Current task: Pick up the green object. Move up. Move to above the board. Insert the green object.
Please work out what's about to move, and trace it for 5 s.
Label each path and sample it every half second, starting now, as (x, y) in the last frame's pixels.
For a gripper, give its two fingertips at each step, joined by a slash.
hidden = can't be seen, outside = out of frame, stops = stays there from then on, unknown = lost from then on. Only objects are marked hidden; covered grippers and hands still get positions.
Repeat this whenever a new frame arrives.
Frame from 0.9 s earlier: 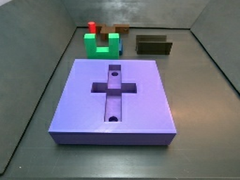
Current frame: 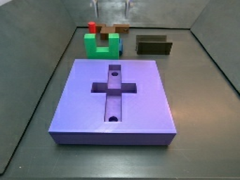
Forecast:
green U-shaped block: (102, 48) (102, 48) (102, 48) (102, 48) (102, 48) (102, 48) (100, 45) (99, 41) hidden hidden hidden
gripper: (125, 17)/(98, 17) (132, 29)/(104, 31) (130, 37)/(103, 38) (128, 44)/(102, 43) (120, 46)/(108, 46) (119, 46)/(108, 46) (119, 46)/(107, 46) (116, 45)/(104, 44) (117, 23)/(104, 23) outside outside

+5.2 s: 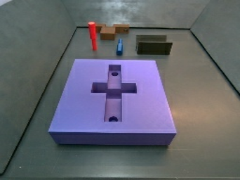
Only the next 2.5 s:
green U-shaped block: hidden (108, 6) (109, 24) (110, 47) (111, 71) (112, 79)
gripper: outside outside (147, 26)/(125, 27) (141, 56)/(123, 56) (138, 66)/(119, 66) (137, 77)/(120, 77)

